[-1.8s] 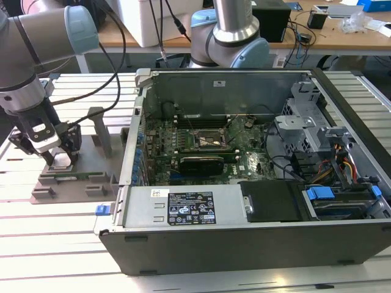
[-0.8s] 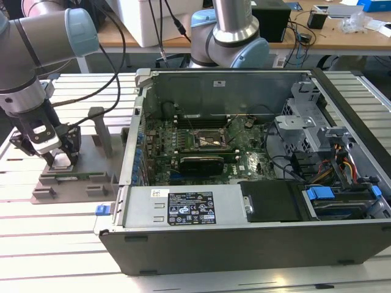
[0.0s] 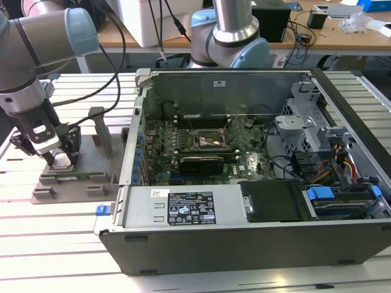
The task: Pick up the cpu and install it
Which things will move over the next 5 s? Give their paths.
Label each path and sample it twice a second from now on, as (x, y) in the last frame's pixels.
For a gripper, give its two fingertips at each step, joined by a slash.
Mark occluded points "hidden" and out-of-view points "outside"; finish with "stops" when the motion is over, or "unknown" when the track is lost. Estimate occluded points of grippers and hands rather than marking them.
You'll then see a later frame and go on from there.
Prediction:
silver square cpu: (62, 161) (59, 157) (56, 152) (54, 148) (51, 143) (48, 138) (46, 135) (42, 130) (39, 124) (37, 121) (35, 117)
gripper: (72, 161)/(53, 163) (69, 155)/(49, 157) (67, 151)/(47, 153) (66, 148)/(45, 149) (63, 142)/(42, 144) (61, 138)/(40, 140) (60, 134)/(38, 136) (58, 131)/(36, 132) (55, 124)/(32, 126) (52, 119)/(29, 121) (51, 117)/(28, 119)

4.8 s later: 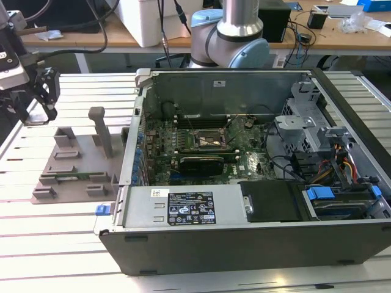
silver square cpu: (36, 119) (34, 115) (32, 110) (29, 104) (25, 98) (23, 93) (21, 89) (17, 83) (17, 80) (22, 80) (31, 80)
gripper: (52, 118)/(28, 120) (50, 114)/(26, 116) (48, 111)/(24, 113) (46, 106)/(21, 108) (42, 99)/(17, 101) (40, 95)/(14, 96) (37, 89)/(11, 91) (34, 83)/(7, 85) (33, 81)/(6, 83) (39, 81)/(12, 83) (48, 81)/(21, 83)

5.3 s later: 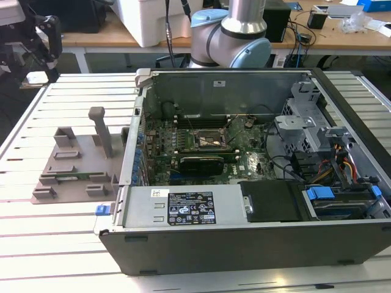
silver square cpu: (36, 79) (43, 79) (49, 79) (54, 79) (64, 80) (74, 80) (85, 80) (95, 81) (105, 82) (113, 83) (120, 84)
gripper: (53, 81)/(26, 83) (59, 81)/(33, 83) (66, 81)/(39, 83) (72, 81)/(46, 82) (83, 81)/(57, 82) (93, 81)/(67, 83) (102, 82)/(77, 84) (112, 83)/(87, 85) (121, 84)/(96, 86) (129, 85)/(104, 87) (136, 86)/(111, 88)

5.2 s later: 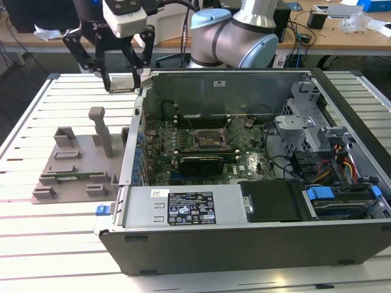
silver square cpu: (122, 85) (131, 88) (141, 90) (150, 93) (159, 95) (167, 98) (175, 101) (182, 104) (189, 107) (196, 109) (201, 110)
gripper: (138, 87)/(113, 89) (144, 90)/(120, 91) (153, 92)/(129, 93) (162, 94)/(139, 96) (171, 97)/(147, 99) (178, 100)/(155, 101) (185, 102)/(163, 104) (192, 105)/(170, 107) (199, 108)/(178, 110) (207, 110)/(186, 111) (210, 111)/(190, 113)

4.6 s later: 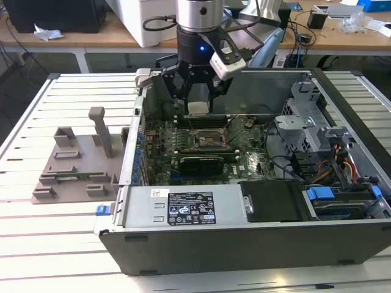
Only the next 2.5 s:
silver square cpu: (198, 109) (201, 111) (204, 112) (208, 113) (210, 115) (212, 117)
gripper: (207, 110)/(187, 112) (211, 111)/(190, 113) (214, 113)/(194, 114) (217, 114)/(197, 116) (218, 116)/(199, 118) (220, 118)/(201, 119)

